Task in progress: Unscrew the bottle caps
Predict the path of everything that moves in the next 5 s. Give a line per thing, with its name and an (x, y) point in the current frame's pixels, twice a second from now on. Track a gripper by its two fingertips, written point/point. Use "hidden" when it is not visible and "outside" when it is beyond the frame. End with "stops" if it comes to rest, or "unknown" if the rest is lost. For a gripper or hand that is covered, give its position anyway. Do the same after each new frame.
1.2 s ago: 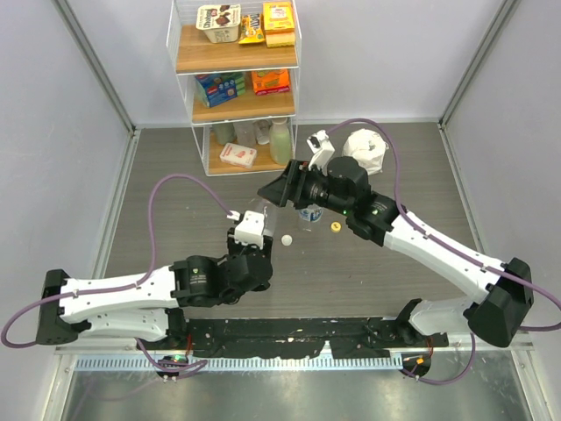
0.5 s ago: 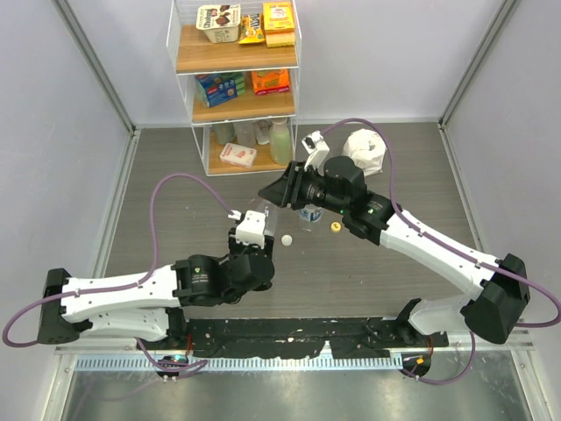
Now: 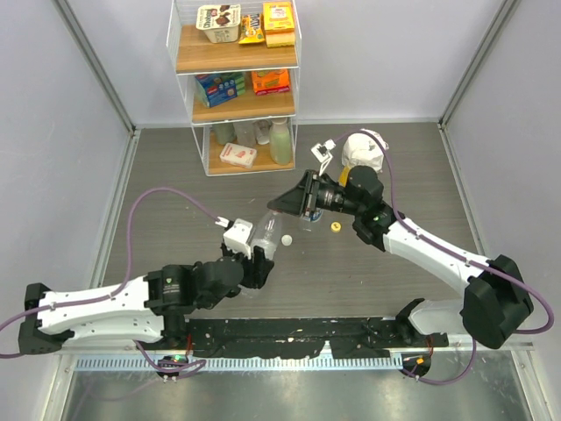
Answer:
clear bottle with red label: (262, 252) (270, 255) (276, 260) (276, 244) (272, 239) (269, 240) (269, 245) (276, 256) (281, 264) (266, 257) (251, 253)
red bottle cap: (275, 209) (281, 206) (295, 218) (291, 204) hidden hidden (281, 203) (292, 214) (291, 206) (292, 201) hidden
robot's left gripper: (257, 255)/(273, 262) (271, 260)/(282, 269) (274, 268)/(285, 276) (268, 253)/(281, 259) (258, 244)/(273, 249) (257, 245)/(271, 249) (256, 249)/(270, 253) (270, 260)/(281, 266) (281, 270)/(291, 278) (268, 264)/(279, 271) (244, 259)/(255, 262)
robot's right gripper: (270, 202)/(273, 201) (277, 205)/(274, 200) (284, 193)/(284, 182) (282, 180)/(301, 178) (273, 190)/(294, 188) (276, 191)/(284, 191) (276, 196)/(282, 194) (280, 203)/(282, 199) (288, 205)/(286, 198) (289, 201)/(290, 195) (285, 200)/(288, 195)

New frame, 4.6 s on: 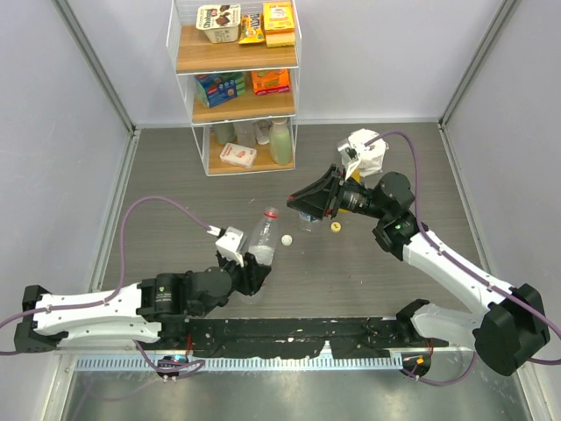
clear bottle with red label: (260, 254) (247, 252) (233, 250) (235, 250) (245, 251) (261, 253) (276, 251) (316, 238) (341, 231) (343, 230) (345, 229)
red bottle cap: (292, 200) hidden hidden (252, 244) hidden hidden hidden hidden (240, 246) stops
robot's left gripper: (259, 261)/(270, 266) (236, 257)/(248, 260) (230, 253)/(242, 256) (235, 256)/(247, 259) (247, 259)/(258, 264) (260, 259)/(271, 264) (247, 245)/(277, 259) (255, 234)/(288, 245) (263, 226)/(290, 228) (261, 223)/(286, 221) (254, 219)/(280, 214)
robot's right gripper: (288, 201)/(290, 195) (279, 206)/(284, 201) (265, 236)/(272, 231) (265, 225)/(284, 211) (258, 221)/(267, 209) (258, 213)/(260, 210) (274, 211)/(280, 207) (327, 196)/(338, 194) (341, 199)/(353, 197) (338, 201)/(360, 198) (330, 192)/(363, 187)

